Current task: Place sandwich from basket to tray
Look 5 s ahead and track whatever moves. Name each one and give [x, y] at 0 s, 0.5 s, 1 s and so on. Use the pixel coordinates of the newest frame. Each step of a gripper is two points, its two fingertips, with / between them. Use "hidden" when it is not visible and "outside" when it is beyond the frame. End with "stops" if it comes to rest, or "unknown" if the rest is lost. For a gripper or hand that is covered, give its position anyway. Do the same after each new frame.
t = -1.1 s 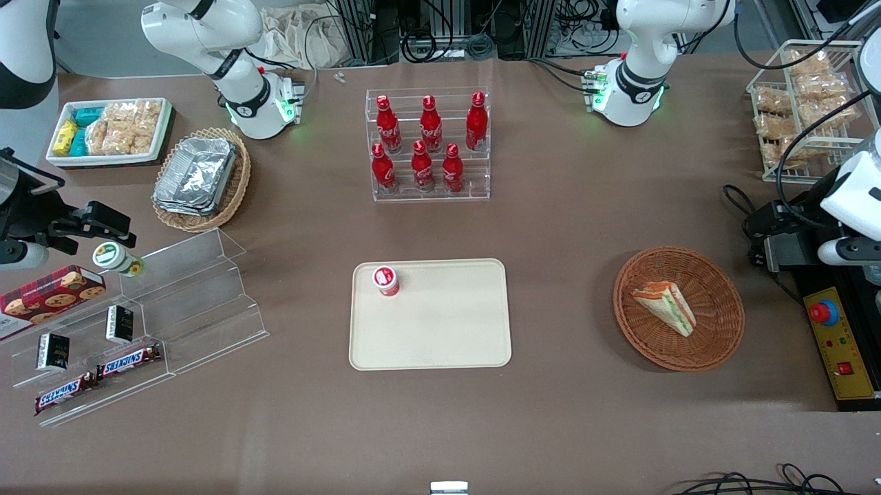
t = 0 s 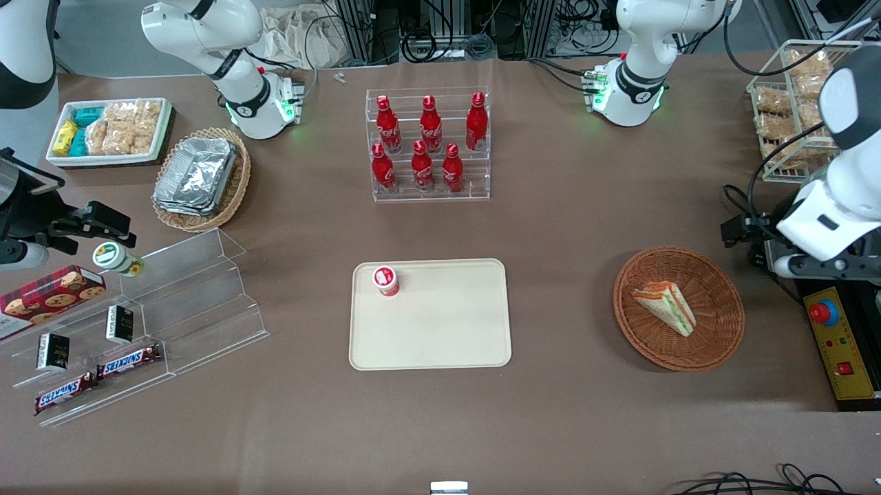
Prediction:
wrapped triangular sandwich: [666, 305] [666, 305] [666, 305] [666, 305] [666, 305] [666, 305] [666, 305] [666, 305] [669, 303] [680, 284] [675, 251]
gripper: [725, 245]/[779, 245] [699, 260]/[746, 254] [679, 274]/[721, 265] [667, 295]/[702, 282] [666, 304]/[699, 288] [664, 307]/[696, 291] [660, 311]/[691, 293] [657, 310]/[684, 294] [666, 310]/[682, 299] [682, 293]/[687, 289] [678, 257]/[685, 254]

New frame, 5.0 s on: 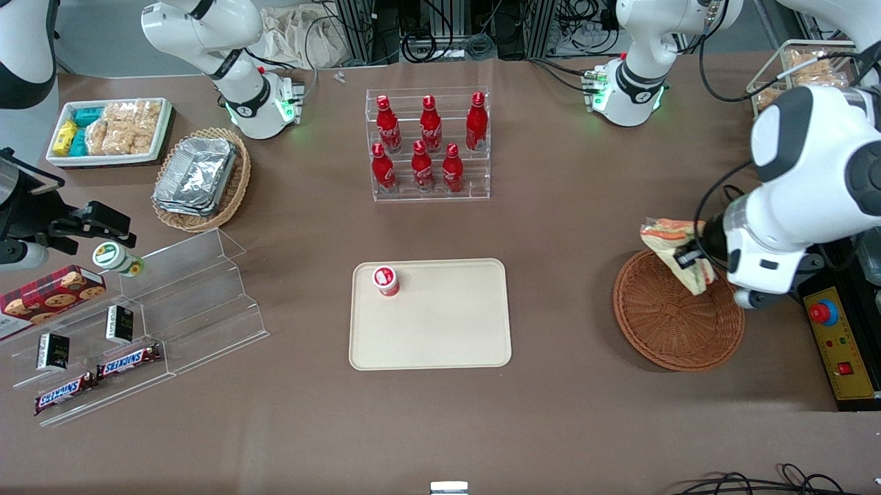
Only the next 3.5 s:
wrapped triangular sandwich: [680, 252] [617, 244] [575, 239] hidden hidden hidden hidden [480, 304]
gripper: [681, 259]/[688, 255] [616, 249]/[624, 247] [561, 250]/[569, 250] [510, 268]/[516, 268] [487, 289]/[493, 289] [479, 301]/[490, 302] [477, 288]/[514, 289] [538, 258]/[582, 259]

